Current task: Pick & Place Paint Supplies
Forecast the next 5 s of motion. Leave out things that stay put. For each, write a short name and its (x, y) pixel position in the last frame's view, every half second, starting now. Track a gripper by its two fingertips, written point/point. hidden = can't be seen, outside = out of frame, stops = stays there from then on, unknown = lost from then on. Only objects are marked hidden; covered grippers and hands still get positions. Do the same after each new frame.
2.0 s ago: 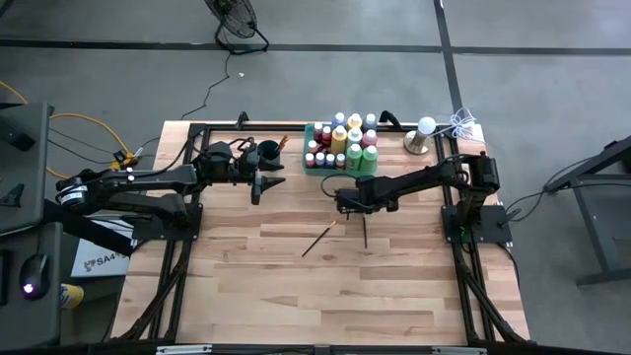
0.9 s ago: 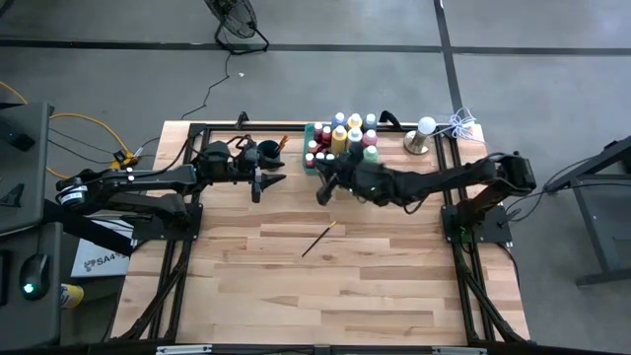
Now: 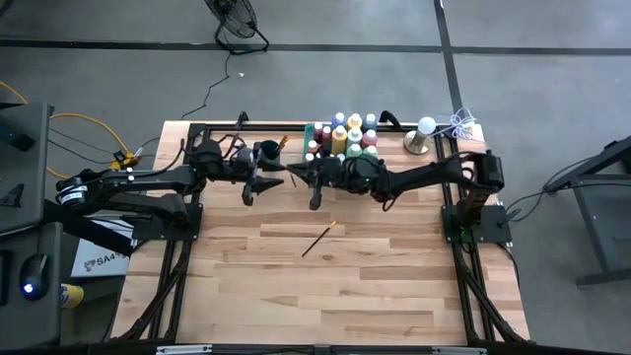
thin black paintbrush: (290, 174) (283, 175) (283, 175) (284, 178) (283, 167) (275, 145) (268, 142) (268, 155) stops
robot's left gripper: (286, 169)/(284, 181) (286, 167)/(284, 179) (284, 172)/(284, 173) (285, 173)/(285, 174) (286, 167)/(286, 167) (274, 135)/(275, 136) (269, 132)/(270, 133) (266, 131)/(273, 138) stops
robot's right gripper: (288, 168)/(289, 167) (280, 167)/(280, 167) (280, 166)/(280, 166) (279, 170)/(281, 163) (288, 172)/(297, 150) (301, 165)/(315, 146) (304, 162)/(319, 144) (307, 166)/(321, 148) (333, 212)/(335, 192) (342, 227)/(338, 208) (341, 227)/(334, 213)

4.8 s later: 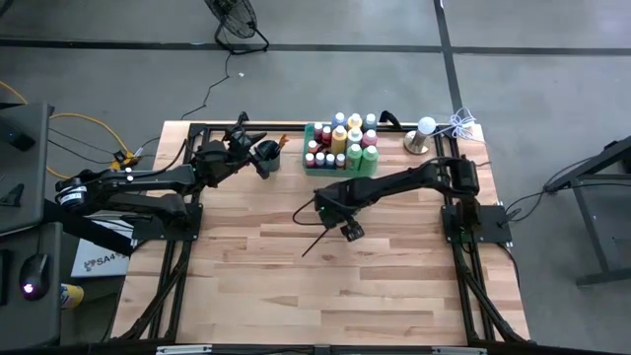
black paintbrush with orange tip: (319, 239) (320, 238) (320, 238) (320, 238) (315, 227) (311, 219) (311, 219) (310, 218) (312, 217) (309, 215) (292, 205)
robot's left gripper: (267, 133)/(274, 140) (267, 133)/(274, 141) (267, 134)/(274, 142) (267, 134)/(274, 142) (269, 136)/(275, 144) (269, 136)/(275, 144) (268, 136)/(275, 144) (268, 136)/(275, 144) (268, 136)/(275, 144) (273, 140)/(278, 148) (284, 156)/(286, 164)
robot's right gripper: (342, 227)/(335, 211) (341, 228)/(336, 218) (341, 225)/(340, 223) (338, 215)/(338, 215) (336, 209)/(336, 209) (342, 214)/(339, 205) (337, 218)/(335, 210) (337, 215)/(336, 211) (337, 212)/(337, 212) (333, 202)/(333, 202) (317, 187)/(317, 187)

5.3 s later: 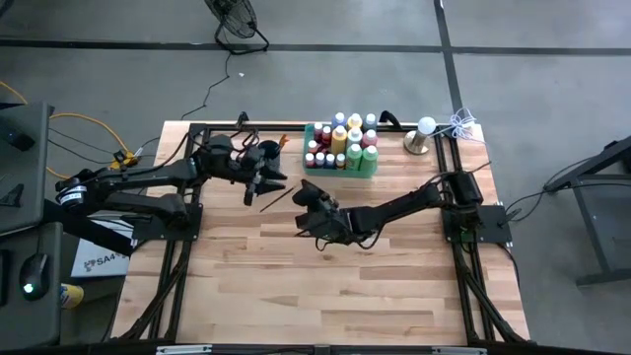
black paintbrush with orange tip: (280, 197) (275, 209) (272, 214) (271, 215) (275, 207) (277, 206) (277, 175) (273, 146) (270, 149) (268, 152) (267, 155)
robot's left gripper: (287, 177)/(286, 185) (287, 192)/(285, 200) (289, 194)/(288, 202) (289, 195)/(288, 203) (288, 199)/(288, 199) (289, 198)/(289, 198) (286, 168)/(286, 168) (275, 139)/(275, 139) (271, 124)/(271, 125) (268, 120)/(276, 128) (265, 121)/(275, 134)
robot's right gripper: (305, 180)/(305, 180) (299, 189)/(299, 189) (296, 193)/(296, 193) (294, 191)/(294, 191) (294, 191)/(294, 191) (295, 191)/(294, 189) (309, 183)/(315, 171) (307, 182)/(319, 170) (310, 182)/(322, 170) (311, 185)/(323, 173) (347, 191)/(360, 176)

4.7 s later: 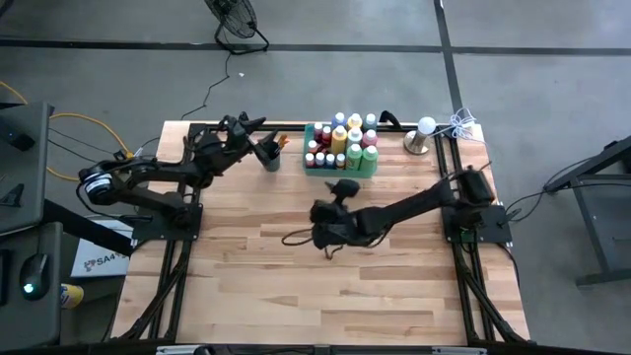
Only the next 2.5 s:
robot's left gripper: (266, 119)/(277, 130) (262, 125)/(271, 138) (257, 158)/(260, 176) (243, 168)/(245, 186) (246, 173)/(249, 191) (248, 175)/(252, 193)
robot's right gripper: (314, 194)/(324, 179) (356, 205)/(369, 189) (388, 223)/(384, 204) (396, 221)/(392, 203) (403, 215)/(400, 198) (398, 211)/(398, 195)

